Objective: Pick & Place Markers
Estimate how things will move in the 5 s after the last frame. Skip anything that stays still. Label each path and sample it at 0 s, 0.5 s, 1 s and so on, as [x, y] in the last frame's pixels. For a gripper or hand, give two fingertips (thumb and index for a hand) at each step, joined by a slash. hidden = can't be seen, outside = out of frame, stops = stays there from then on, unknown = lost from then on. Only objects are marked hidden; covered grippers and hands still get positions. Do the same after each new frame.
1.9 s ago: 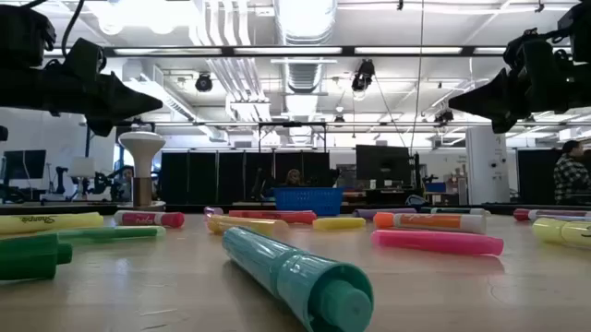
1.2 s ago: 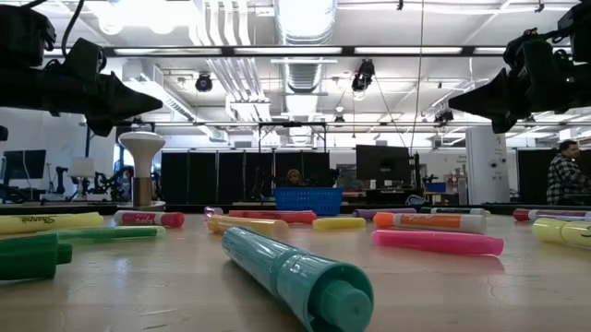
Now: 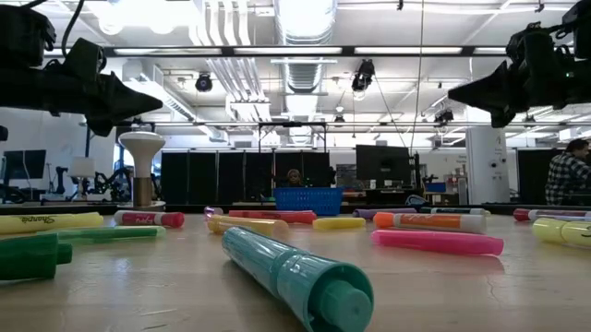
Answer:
purple marker: [384, 214] [384, 214] [384, 214] [384, 214] [384, 214] [384, 214] [380, 205] [322, 162] hidden hidden hidden
hand on the right: outside outside outside outside outside outside outside outside [531, 20]/[510, 66] [517, 38]/[501, 85] outside
robot's right gripper: [448, 93]/[448, 93] [447, 60]/[447, 60] [409, 108]/[410, 112] [371, 174]/[375, 177] [368, 201]/[366, 199] [367, 219]/[364, 219] [360, 212]/[359, 212] [295, 145]/[296, 145] [293, 182]/[293, 182] [297, 188]/[298, 188] [296, 181]/[297, 180]

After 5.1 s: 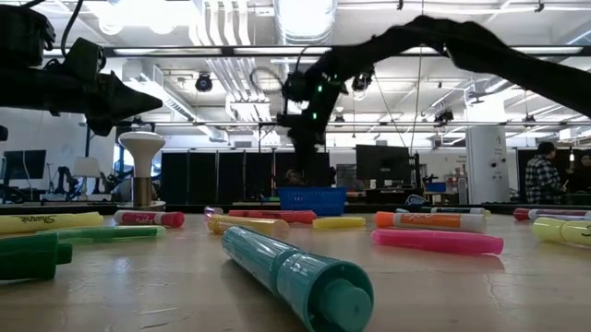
robot's left gripper: [160, 113]/[160, 113] [160, 113]/[160, 113] [160, 113]/[160, 113] [160, 113]/[160, 113] [160, 113]/[160, 113] [160, 113]/[160, 113] [160, 113]/[160, 113] [160, 113]/[160, 113] [161, 109]/[161, 109] [160, 119]/[160, 119] [172, 123]/[172, 123]
robot's right gripper: [293, 168]/[294, 168] [287, 141]/[287, 141] [329, 95]/[329, 95] [366, 83]/[366, 83] [376, 97]/[376, 97] [379, 79]/[379, 79] [377, 86]/[377, 86] [378, 104]/[378, 104] [364, 107]/[364, 107] [359, 113]/[359, 113] [356, 104]/[356, 104]

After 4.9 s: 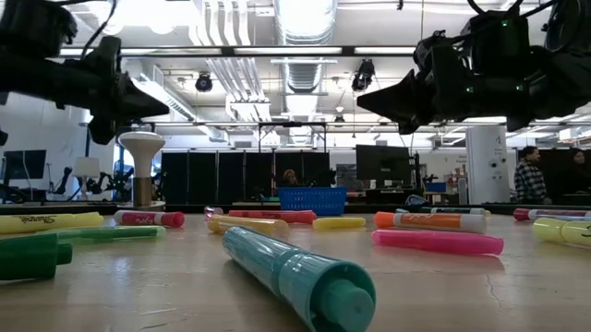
yellow Sharpie highlighter: [49, 222] [49, 222] [49, 222] [49, 222] [47, 222] [76, 207] [210, 132] [277, 81] [285, 76] [320, 80] [500, 73]
robot's left gripper: [168, 123]/[168, 123] [166, 137]/[166, 137] [122, 148]/[127, 147] [92, 190]/[100, 190] [75, 223]/[84, 224] [90, 204]/[93, 203] [255, 93]/[257, 88] [286, 60]/[286, 55] [289, 49]/[289, 44] [286, 50]/[285, 41] [285, 48]/[285, 39]
robot's right gripper: [356, 103]/[356, 103] [356, 105]/[356, 105] [357, 110]/[357, 110] [363, 105]/[363, 105] [366, 100]/[365, 101] [366, 106]/[366, 106] [353, 109]/[353, 111] [289, 73]/[294, 88] [271, 66]/[274, 79] [297, 78]/[298, 83] [490, 77]/[491, 86]

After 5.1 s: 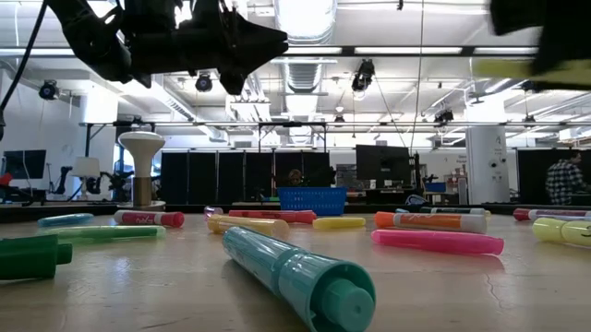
yellow Sharpie highlighter: [543, 71] hidden hidden hidden hidden [537, 46] [427, 78] [347, 124] [320, 163] hidden hidden
robot's left gripper: [285, 49]/[285, 40] [289, 75]/[289, 68] [291, 79]/[291, 72] [290, 82]/[290, 75] [290, 82]/[291, 75] [283, 94]/[283, 93] [275, 109]/[275, 109] [273, 123]/[273, 123] [268, 129]/[268, 129] [267, 130]/[267, 130] [264, 135]/[264, 135]
robot's right gripper: [555, 74]/[556, 84] outside outside outside outside outside [380, 85]/[381, 88] [323, 129]/[325, 130] [305, 180]/[306, 180] [305, 198]/[308, 198] [316, 164]/[317, 164]

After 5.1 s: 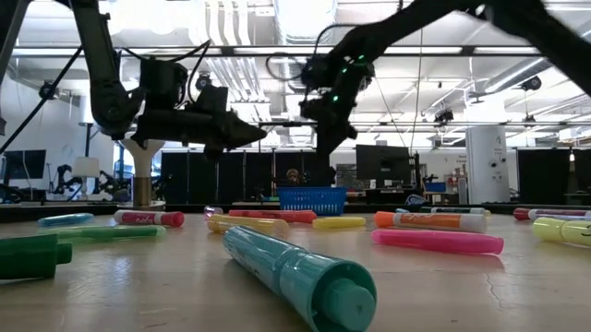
white marker with dark green cap: [452, 212] [452, 212] [452, 212] [450, 212] [462, 193] [506, 135] [577, 73] hidden hidden hidden hidden
robot's right gripper: [318, 160]/[318, 160] [389, 145]/[389, 145] [441, 181]/[446, 182] [439, 210]/[452, 210] [439, 213]/[444, 213] [491, 136]/[500, 138] outside outside outside outside outside

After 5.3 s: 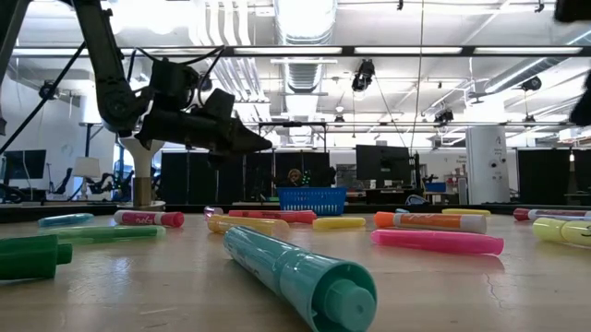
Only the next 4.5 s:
robot's left gripper: [268, 146]/[268, 146] [265, 139]/[265, 139] [164, 158]/[166, 158] [81, 186]/[90, 187] [67, 222]/[77, 223] [94, 207]/[97, 207] [114, 111]/[118, 109] outside outside outside
robot's right gripper: [576, 122]/[575, 123] [407, 102]/[407, 102] [378, 93]/[378, 93] [362, 80]/[362, 80] [362, 85]/[362, 85] [361, 84]/[361, 84] [372, 110]/[372, 110] [374, 114]/[374, 114] [381, 122]/[381, 122] [379, 118]/[379, 118]

